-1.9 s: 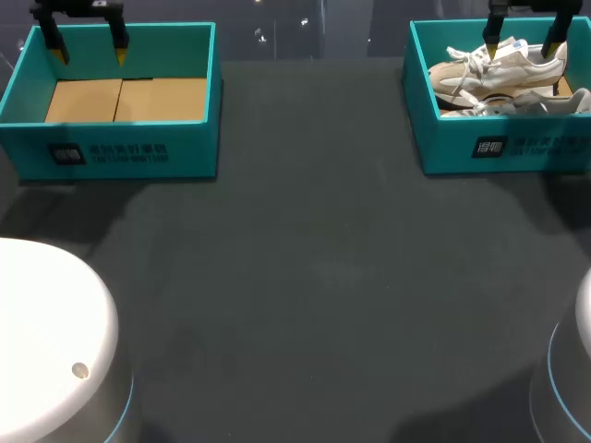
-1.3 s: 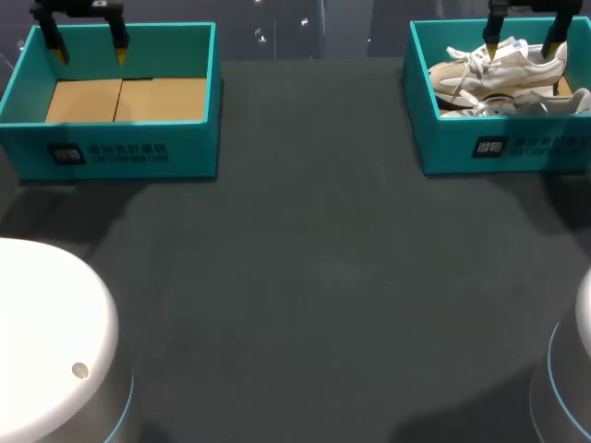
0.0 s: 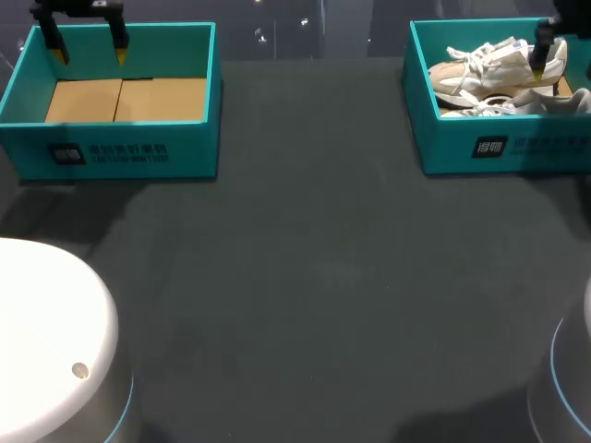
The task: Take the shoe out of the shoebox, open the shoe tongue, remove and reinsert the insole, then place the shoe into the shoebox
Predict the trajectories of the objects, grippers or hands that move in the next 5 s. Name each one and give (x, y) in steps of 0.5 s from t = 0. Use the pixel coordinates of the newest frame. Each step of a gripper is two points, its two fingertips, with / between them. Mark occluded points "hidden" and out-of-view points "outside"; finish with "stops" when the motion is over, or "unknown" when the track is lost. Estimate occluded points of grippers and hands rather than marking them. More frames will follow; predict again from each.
white and gray sneaker: (515, 116) (515, 116) (515, 116) (515, 116) (515, 116) (515, 116) (515, 116) (516, 111) (518, 101) (521, 90) (526, 71)
robot's right gripper: (536, 82)/(583, 78) (550, 92)/(589, 89) (558, 98)/outside (566, 102)/outside (567, 108)/outside (566, 117)/outside (569, 122)/(589, 121) (577, 124)/(583, 123) (580, 117)/(586, 117) (587, 101)/outside outside

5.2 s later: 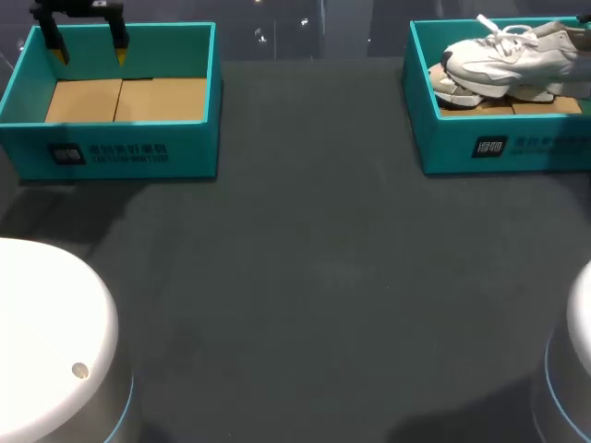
white and gray sneaker: (527, 61) (524, 39) (498, 40) (459, 73) (418, 118) (378, 163) (345, 206) (324, 247) (319, 271) (319, 280) (321, 281)
robot's right gripper: outside outside (589, 28)/outside (551, 66)/(560, 65) (512, 108)/(521, 107) (466, 154)/(475, 153) (437, 211)/(445, 210) (412, 243)/(420, 242) (408, 261)/(415, 260) (407, 273)/(415, 272) (407, 277)/(414, 277)

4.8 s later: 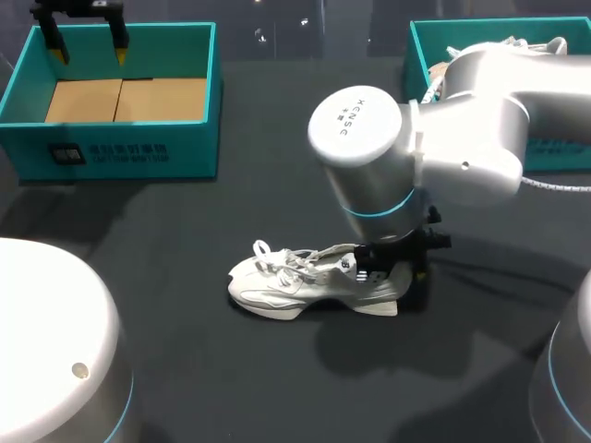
robot's right gripper: (407, 277)/(415, 276) (397, 281)/(421, 278) (379, 263)/(431, 260) (388, 238)/(442, 227) (421, 237)/(465, 213) (430, 232)/(467, 212) (463, 236)/(485, 201) (475, 248)/(491, 206) (495, 267)/(507, 222) (499, 290)/(504, 244) (490, 296)/(492, 249)

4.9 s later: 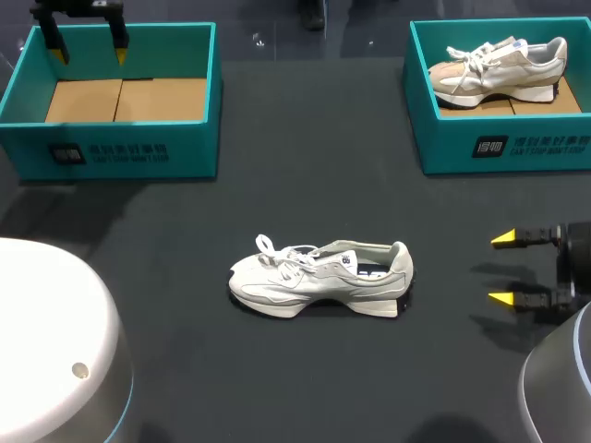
robot's right gripper: (490, 297)/(492, 250) (485, 297)/(488, 251) (463, 297)/(464, 254) (439, 298)/(440, 256) (416, 299)/(418, 258) (398, 302)/(400, 261) (385, 303)/(387, 262) (377, 303)/(379, 262) (374, 302)/(375, 266) stops

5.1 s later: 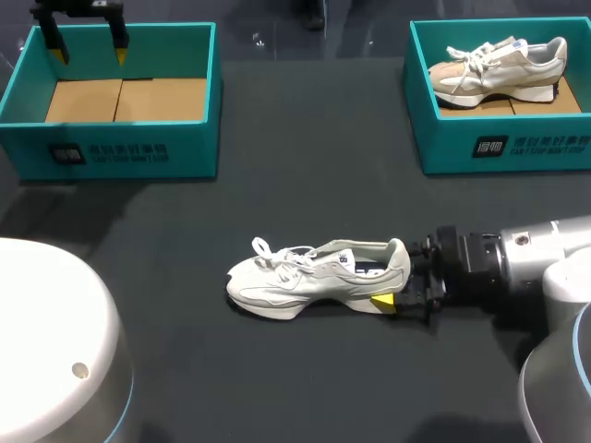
robot's left gripper: (71, 62)/(120, 62) (92, 94)/(144, 91) (131, 129)/(185, 127) (180, 168)/(236, 170) (224, 198)/(281, 203) (264, 226)/(320, 233) (274, 225)/(329, 234) (287, 243)/(342, 246) (304, 245)/(356, 247) (308, 253)/(356, 257) (304, 258)/(346, 264)

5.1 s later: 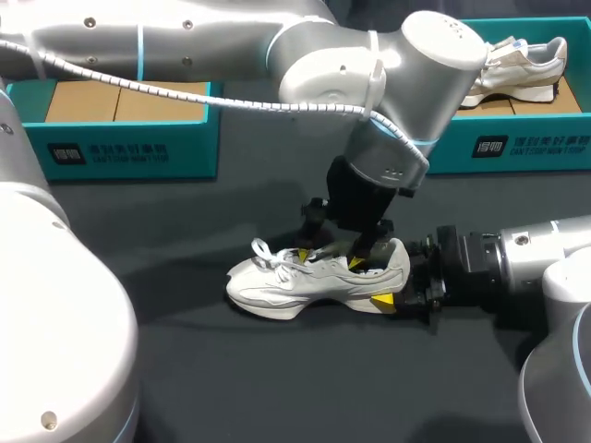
robot's left gripper: (305, 259)/(344, 265) (304, 258)/(353, 265) (309, 260)/(350, 269) (316, 257)/(340, 261) (322, 252)/(324, 252) (294, 243)/(296, 243) (254, 251)/(256, 251) (237, 265)/(239, 265) (217, 261)/(239, 263) (230, 227)/(263, 230) (267, 208)/(299, 215)

